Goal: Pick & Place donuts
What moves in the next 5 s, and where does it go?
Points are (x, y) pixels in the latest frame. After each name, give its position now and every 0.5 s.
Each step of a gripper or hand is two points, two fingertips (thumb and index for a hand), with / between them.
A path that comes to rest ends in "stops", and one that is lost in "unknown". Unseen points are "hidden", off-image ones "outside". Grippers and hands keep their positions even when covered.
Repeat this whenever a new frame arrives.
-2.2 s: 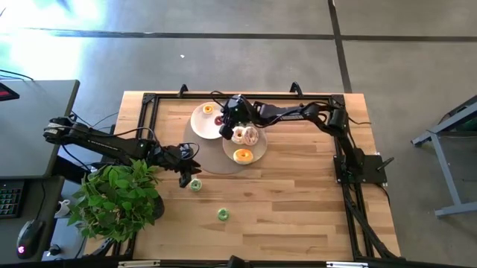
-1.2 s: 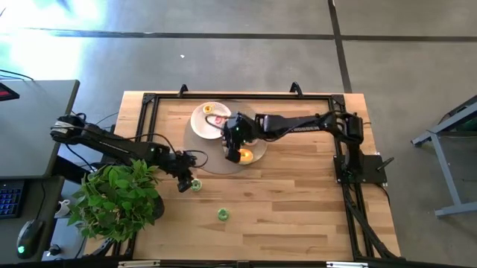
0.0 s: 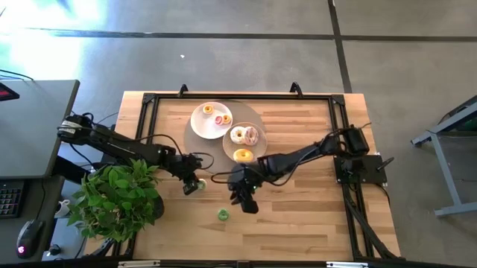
small green donut with white stripes: (200, 184) hidden hidden hidden hidden (203, 121) stops
small green donut: (223, 214) (223, 214) (223, 214) (223, 214) (223, 215) (219, 214) (213, 180) (217, 116) (216, 123) (221, 128) (221, 128)
robot's left gripper: (198, 181)/(198, 181) (201, 153)/(201, 153) (200, 122)/(200, 122) (203, 123)/(205, 126) (207, 120)/(209, 123) (204, 121)/(205, 125) (176, 116)/(177, 120) (166, 114)/(167, 118) (166, 113)/(167, 117) (166, 115)/(167, 119) (152, 121)/(153, 125)
robot's right gripper: (232, 204)/(231, 200) (227, 204)/(227, 199) (226, 205)/(225, 200) (226, 210)/(226, 205) (224, 212)/(224, 208) (223, 216)/(223, 214) (210, 173)/(210, 172) (222, 111)/(222, 111) (219, 122)/(219, 122) (217, 123)/(218, 121) (235, 119)/(237, 115)

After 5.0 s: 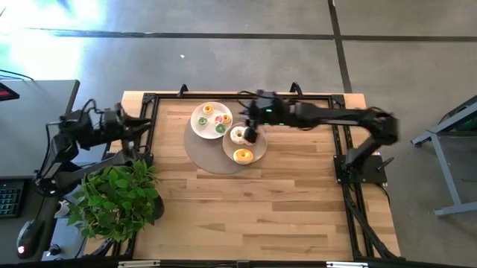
robot's left gripper: (152, 121)/(153, 125) (163, 124)/(164, 128) (181, 127)/(182, 131) (185, 129)/(185, 133) (187, 132)/(187, 135) stops
robot's right gripper: (235, 119)/(237, 115) (269, 135)/(270, 131) (292, 140)/(293, 135) (298, 143)/(299, 139) (297, 147)/(298, 143) (296, 148)/(297, 144) (297, 145)/(298, 141) stops

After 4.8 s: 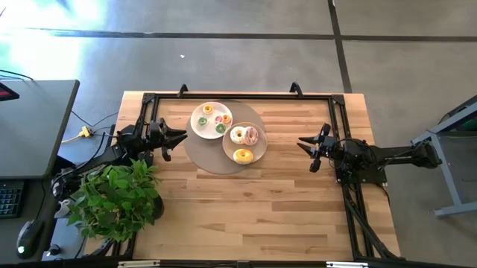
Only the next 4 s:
human hand: outside outside outside outside (21, 261)/(10, 243) (29, 254)/(17, 237) (34, 251)/(20, 234) stops

